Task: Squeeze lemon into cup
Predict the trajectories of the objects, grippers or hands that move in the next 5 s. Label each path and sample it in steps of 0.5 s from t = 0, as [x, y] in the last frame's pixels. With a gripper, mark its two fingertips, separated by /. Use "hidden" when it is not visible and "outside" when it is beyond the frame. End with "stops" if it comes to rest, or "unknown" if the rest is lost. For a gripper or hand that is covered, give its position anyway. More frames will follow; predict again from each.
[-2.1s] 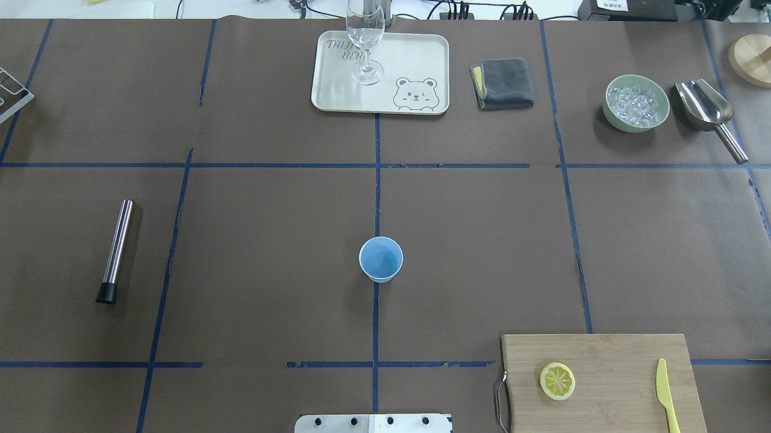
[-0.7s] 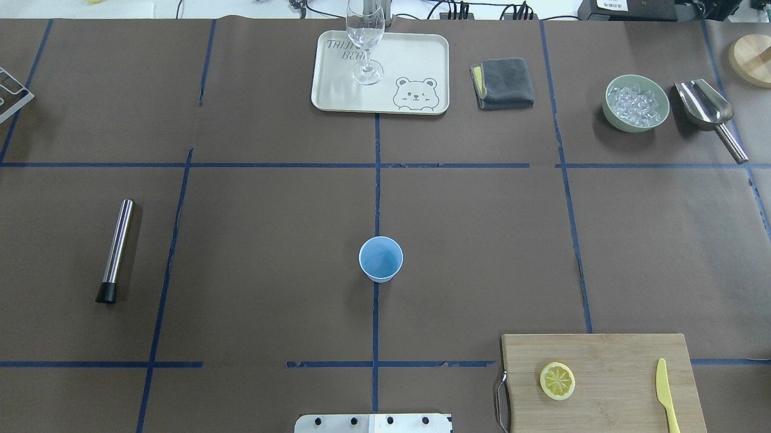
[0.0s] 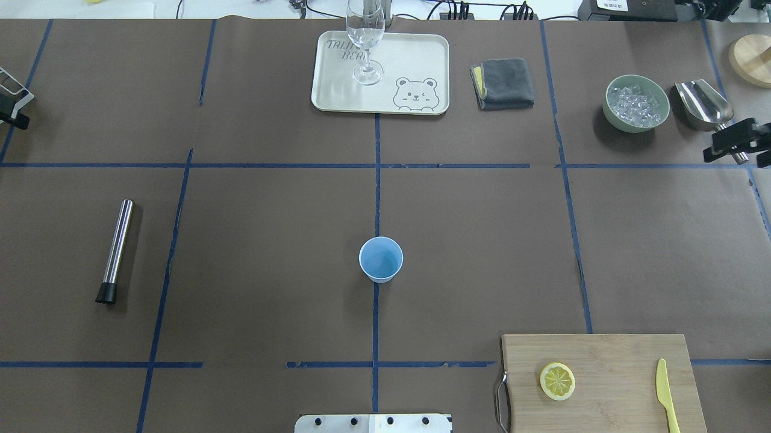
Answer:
robot's left gripper: outside/[25, 124] [12, 128]/[57, 129] [24, 128]/[68, 129] stops
robot's right gripper: [708, 158]/[758, 162] [636, 204]/[683, 209] [575, 260]/[623, 264] [534, 328]/[583, 330] [528, 357]/[576, 357] [528, 374]/[577, 372] [531, 384]/[579, 381] [532, 386]/[577, 384] [534, 386]/[573, 383] [536, 385]/[569, 383] [541, 385]/[571, 383]

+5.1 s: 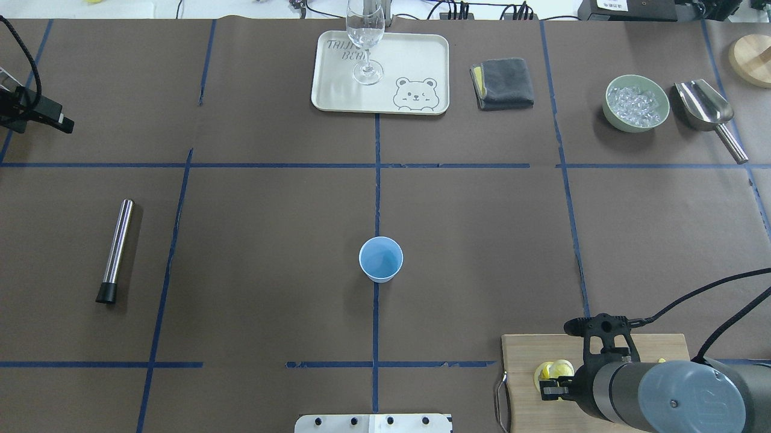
lemon slice: [558, 376] [560, 376] [558, 368] [529, 335] [420, 251] [379, 234] [379, 252] [381, 259] stops
robot's left gripper: [25, 127]/[70, 128] [25, 127]/[70, 128] [25, 127]/[69, 129] [25, 128]/[69, 129] [26, 129]/[70, 130] [27, 130]/[70, 131] [26, 131]/[69, 132] [26, 131]/[69, 132] [26, 131]/[69, 132] [47, 142]/[89, 142] [71, 173]/[114, 169]
robot's right gripper: [545, 385]/[572, 384] [548, 385]/[572, 384] [543, 378]/[571, 377] [489, 324]/[519, 327] [407, 246]/[436, 252] [366, 226]/[393, 232] [366, 250]/[394, 256] [366, 256]/[397, 262] [356, 248]/[406, 259] [415, 209]/[466, 219] [502, 170]/[554, 172]

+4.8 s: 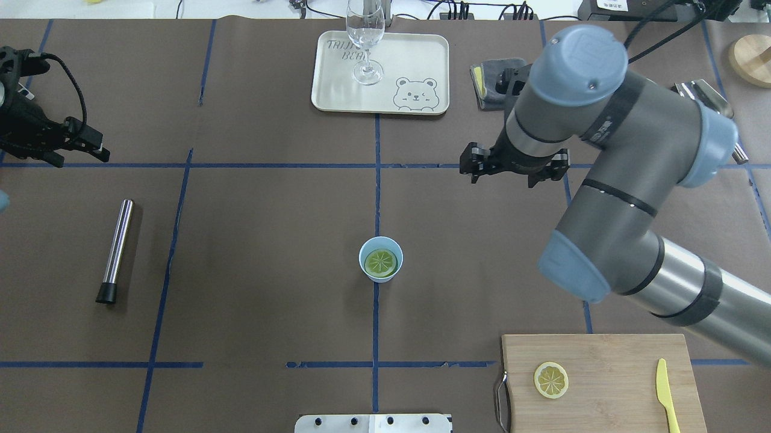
steel muddler with black tip: [116, 251] [116, 251] [116, 251] [115, 251] [115, 251] [115, 249] [132, 218] [173, 150] [203, 102] [232, 74] [261, 74]
robot's left gripper: [64, 163]/[107, 159] [87, 197]/[130, 196] [90, 226]/[134, 227] [92, 233]/[136, 234] [103, 235]/[134, 236] [115, 233]/[128, 234] [130, 190]/[143, 192] [175, 133]/[189, 137] [201, 86]/[216, 90] [232, 55]/[246, 59] [257, 55]/[272, 59]
robot's right gripper: [475, 180]/[527, 183] [563, 153]/[614, 152] [635, 141]/[686, 138] [654, 137]/[705, 134] [658, 134]/[709, 132] [660, 133]/[712, 131] [674, 131]/[725, 132] [685, 129]/[737, 131] [742, 133]/outside outside outside

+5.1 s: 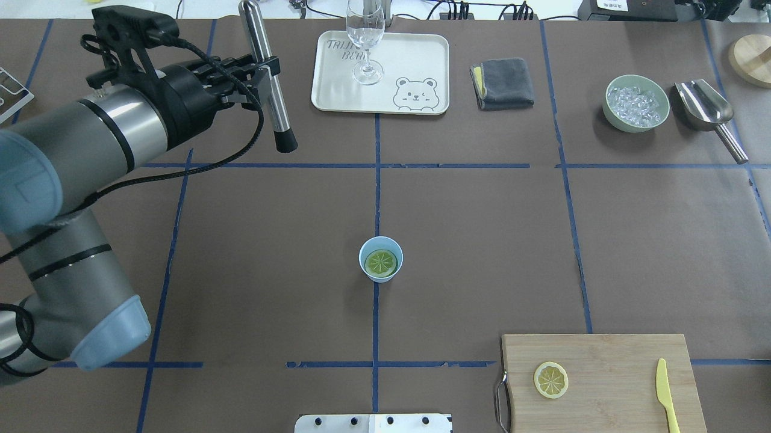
steel muddler with black tip: [269, 76] [306, 108] [354, 158] [387, 206] [388, 216] [389, 223] [390, 230] [390, 236] [392, 237] [395, 233] [383, 196]
robot's left gripper: [264, 60]/[279, 64] [303, 94]/[320, 99] [367, 160]/[384, 169] [385, 189]/[400, 198] [385, 196]/[399, 205] [386, 202]/[399, 211] [390, 208]/[403, 217] [390, 213]/[403, 222] [393, 224]/[406, 233] [399, 215]/[412, 224] [396, 169]/[410, 180]

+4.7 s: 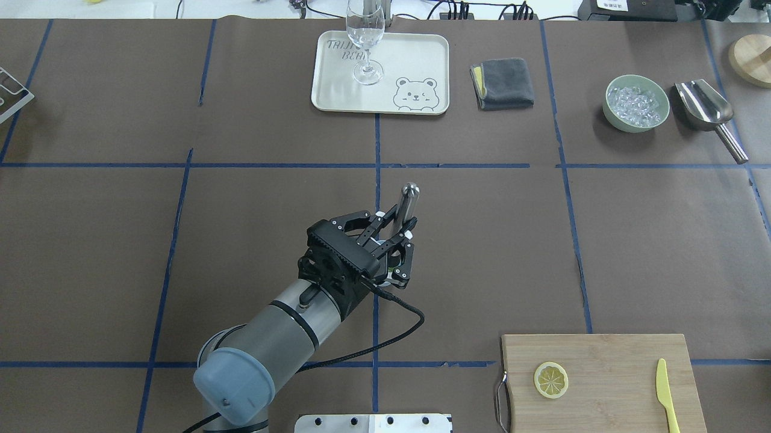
steel muddler with black tip: [396, 231] [373, 170] [321, 158] [271, 176] [177, 191] [125, 218] [93, 237] [75, 245] [62, 255] stops
robot's left gripper: [399, 201]/[414, 211] [386, 142]/[399, 154] [317, 142]/[328, 153] [255, 162]/[267, 169] [171, 171]/[185, 171] [120, 204]/[134, 205] [86, 221]/[101, 223] [65, 234]/[80, 236] [59, 239]/[74, 240] [50, 230]/[86, 234] [51, 182]/[102, 185]

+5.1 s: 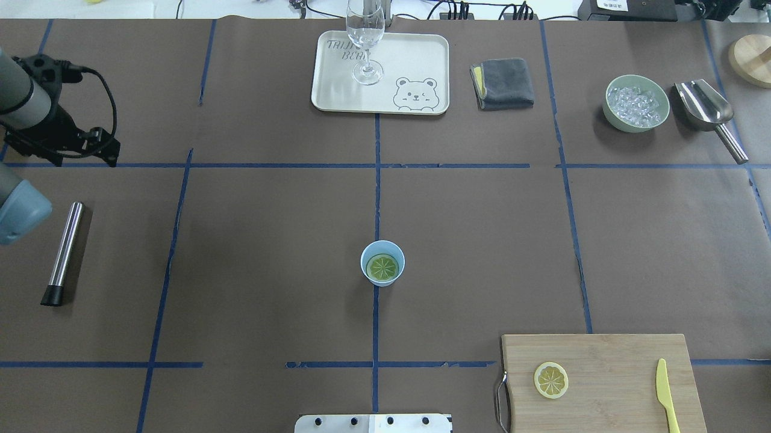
robot's left gripper: [59, 163]/[110, 165] [17, 99]/[71, 94] outside outside outside outside outside outside outside stops

